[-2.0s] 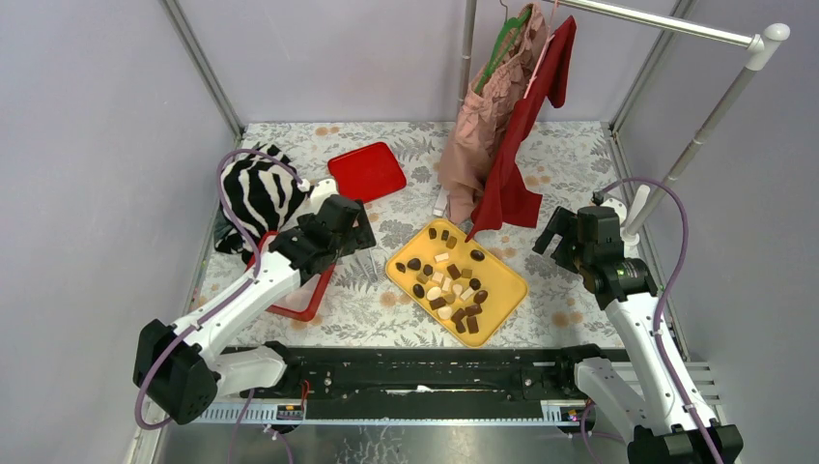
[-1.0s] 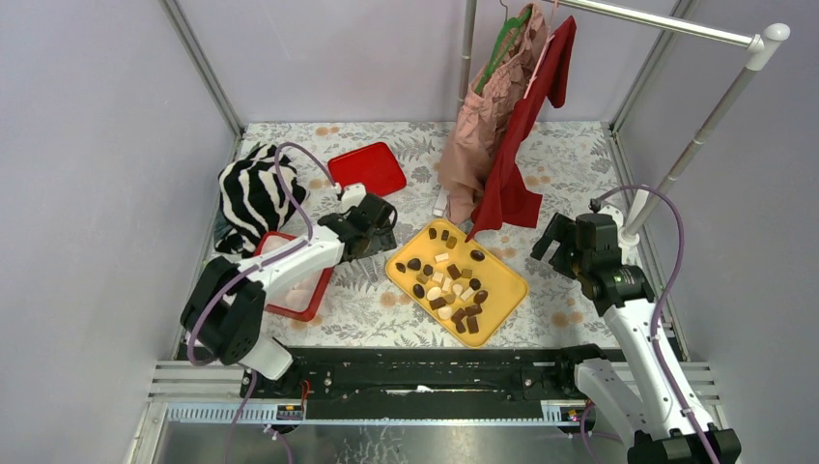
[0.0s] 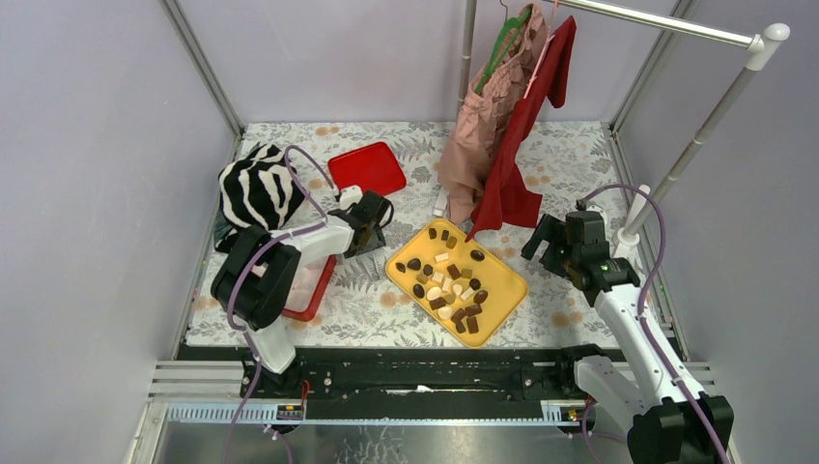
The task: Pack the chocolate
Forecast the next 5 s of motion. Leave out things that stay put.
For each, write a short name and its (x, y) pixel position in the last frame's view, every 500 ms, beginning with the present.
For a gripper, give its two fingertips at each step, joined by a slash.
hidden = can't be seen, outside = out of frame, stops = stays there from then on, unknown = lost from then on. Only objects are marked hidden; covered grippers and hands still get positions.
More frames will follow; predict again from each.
metal tongs: (365, 263) (371, 265) (398, 281) (405, 283) (407, 281) (409, 277) (410, 275) (410, 275) (403, 267) (341, 251) (298, 252)
robot's left gripper: (354, 250)/(373, 243) (369, 243)/(375, 242) (404, 261)/(410, 263) (410, 271)/(416, 275) (410, 270)/(419, 276) (405, 266)/(416, 275) (405, 265)/(417, 275) (407, 270)/(419, 281) (409, 270)/(416, 275) (336, 243)/(345, 241) (290, 261)/(298, 255)
robot's right gripper: (524, 248)/(557, 264) (525, 245)/(558, 260) (518, 236)/(551, 251) (525, 229)/(558, 248) (531, 227)/(565, 246) (531, 234)/(565, 254) (531, 239)/(565, 259) (528, 241)/(563, 259) (525, 241)/(560, 259) (521, 229)/(555, 248) (521, 226)/(554, 244)

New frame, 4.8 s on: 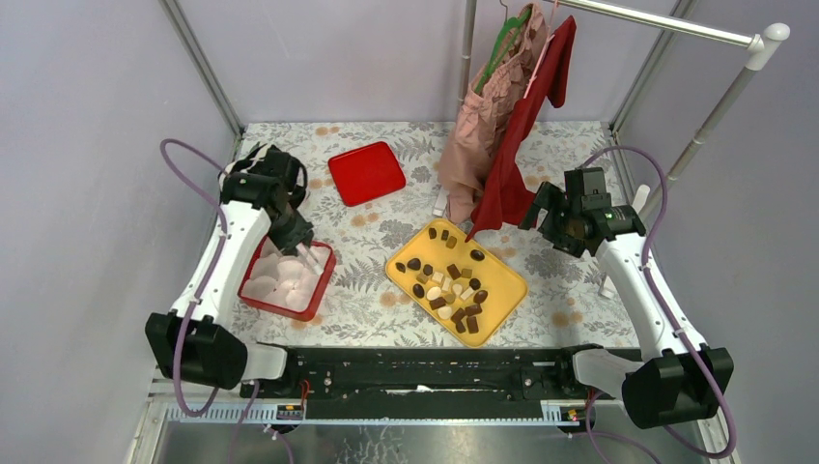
metal tongs: (299, 250) (297, 255) (294, 257) (309, 246) (362, 266) (394, 287) (393, 284) (392, 282) (394, 282) (394, 282) (390, 272)
robot's left gripper: (298, 251)/(305, 245) (289, 260)/(297, 254) (288, 264)/(299, 256) (286, 246)/(297, 239) (382, 265)/(392, 266) (399, 282)/(410, 286) (391, 282)/(404, 287) (390, 279)/(404, 285) (394, 280)/(407, 285) (393, 281)/(407, 287) (396, 276)/(408, 281)
robot's right gripper: (521, 225)/(554, 244) (517, 226)/(550, 244) (511, 230)/(543, 246) (506, 232)/(538, 249) (506, 231)/(538, 247) (507, 233)/(539, 249) (508, 234)/(540, 251) stops

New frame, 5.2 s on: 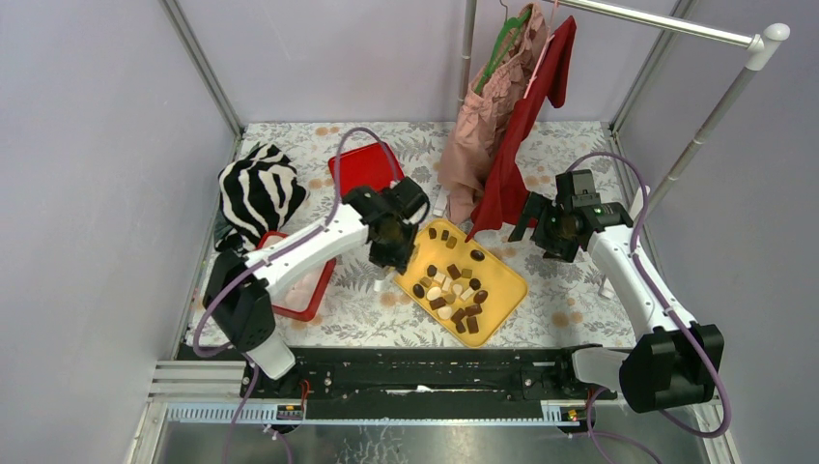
metal tongs: (388, 265) (325, 249) (284, 254) (276, 263) (277, 261) (282, 256) (323, 241) (391, 279) (400, 288) stops
robot's left gripper: (389, 267)/(401, 270) (319, 247)/(331, 241) (275, 267)/(286, 259) (269, 277)/(281, 269) (273, 276)/(284, 268) (272, 273)/(284, 265) (335, 243)/(346, 241) (390, 281)/(402, 284) (394, 290)/(410, 294) stops

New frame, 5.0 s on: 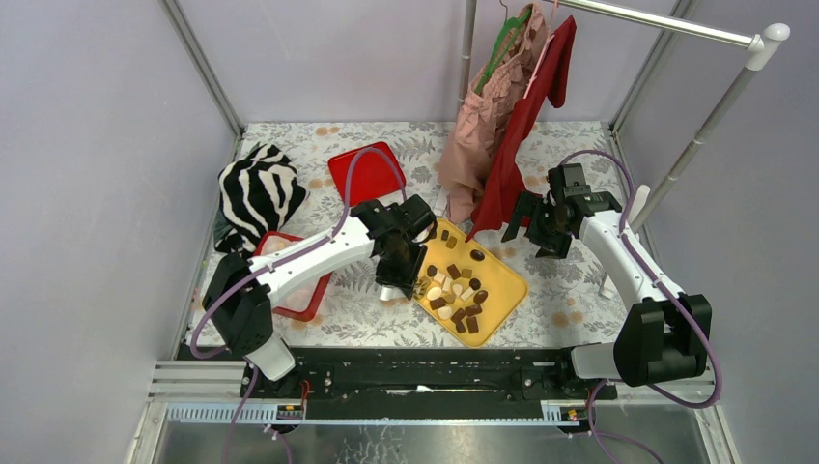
metal tongs: (403, 290) (398, 282) (358, 260) (299, 254) (276, 274) (274, 281) (272, 281) (277, 268) (320, 250) (394, 263) (411, 274)
dark oval chocolate: (418, 288) (413, 279) (404, 265) hidden hidden (264, 285) (264, 286) (264, 287) (264, 287) hidden hidden
robot's left gripper: (398, 293)/(410, 297) (393, 289)/(405, 292) (352, 249)/(364, 247) (287, 256)/(299, 249) (268, 283)/(279, 275) (265, 289)/(276, 282) (265, 286)/(275, 279) (263, 283)/(276, 275) (315, 242)/(328, 238) (394, 265)/(407, 266) (402, 275)/(417, 277)

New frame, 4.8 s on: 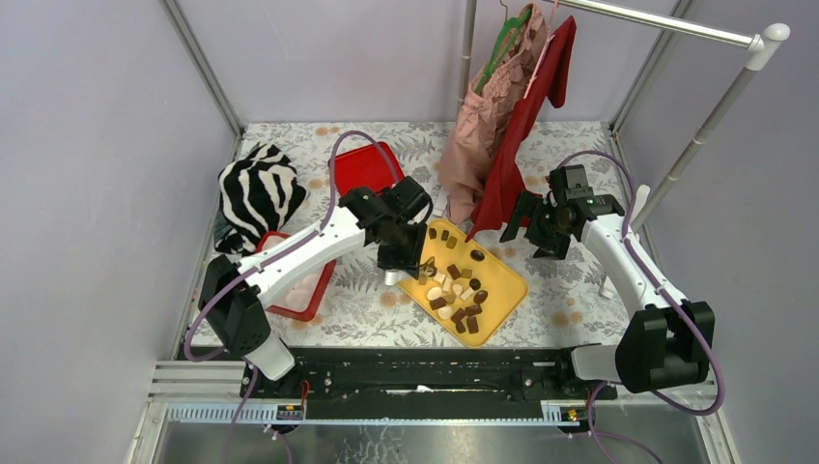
metal tongs: (409, 272) (412, 278) (411, 278) (408, 275) (382, 251) (332, 235) (306, 246) (296, 251) (297, 251) (296, 250) (347, 247)
robot's left gripper: (402, 274)/(417, 276) (402, 283)/(417, 285) (403, 281)/(415, 283) (402, 280)/(412, 282) (395, 263)/(405, 264) (299, 236)/(309, 230) (291, 256)/(300, 250) (296, 254)/(305, 248) (297, 257)/(306, 252) (295, 259)/(306, 252) (323, 234)/(333, 231)

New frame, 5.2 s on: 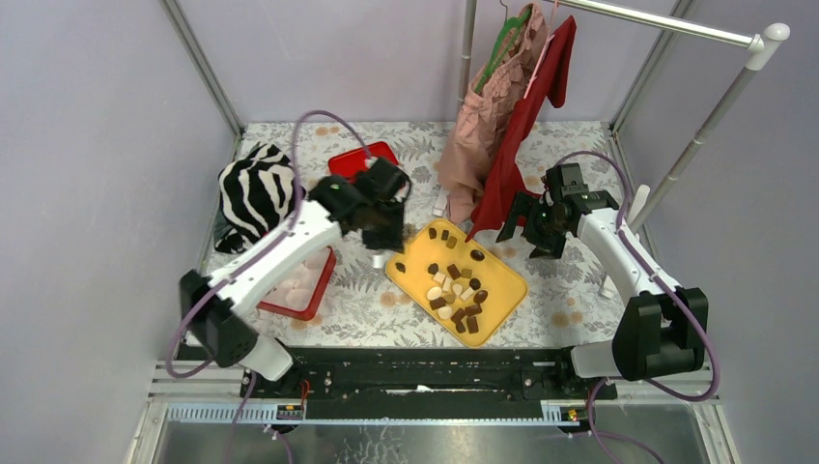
metal tongs: (393, 247) (416, 259) (420, 271) (422, 278) (424, 284) (410, 276) (387, 256) (333, 256) (296, 267) stops
robot's left gripper: (389, 247)/(400, 247) (416, 263)/(428, 265) (413, 279)/(425, 283) (413, 283)/(426, 286) (415, 283)/(431, 288) (420, 281)/(430, 284) (414, 267)/(423, 270) (323, 253)/(333, 249) (292, 276)/(301, 271) stops

